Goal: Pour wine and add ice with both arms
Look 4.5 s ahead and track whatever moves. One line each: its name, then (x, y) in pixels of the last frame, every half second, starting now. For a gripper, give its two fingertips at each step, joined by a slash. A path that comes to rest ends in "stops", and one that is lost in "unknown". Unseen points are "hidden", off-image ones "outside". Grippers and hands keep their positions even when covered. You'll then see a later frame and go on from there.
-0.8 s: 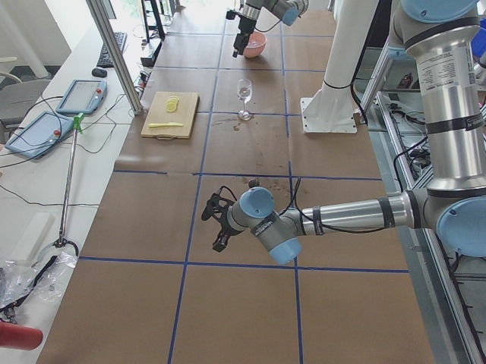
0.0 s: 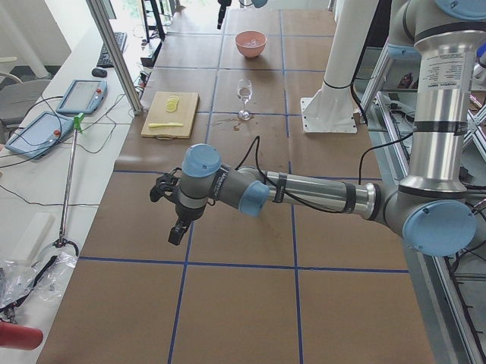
robot's left gripper: (175, 243)/(190, 220) (192, 240)/(203, 214) (206, 253)/(218, 227) (216, 255)/(230, 231) (219, 258)/(234, 234) (222, 264)/(236, 240) (223, 270)/(236, 246) (229, 272)/(240, 246) (232, 265)/(239, 238) (229, 262)/(236, 236)
robot's right gripper: (219, 30)/(220, 23) (224, 16)/(223, 10) (230, 11)/(229, 5) (230, 11)/(229, 5) (230, 12)/(230, 6) (231, 14)/(230, 9) (235, 15)/(233, 9) (237, 15)/(235, 10) (234, 16)/(232, 9) (230, 18)/(228, 12)

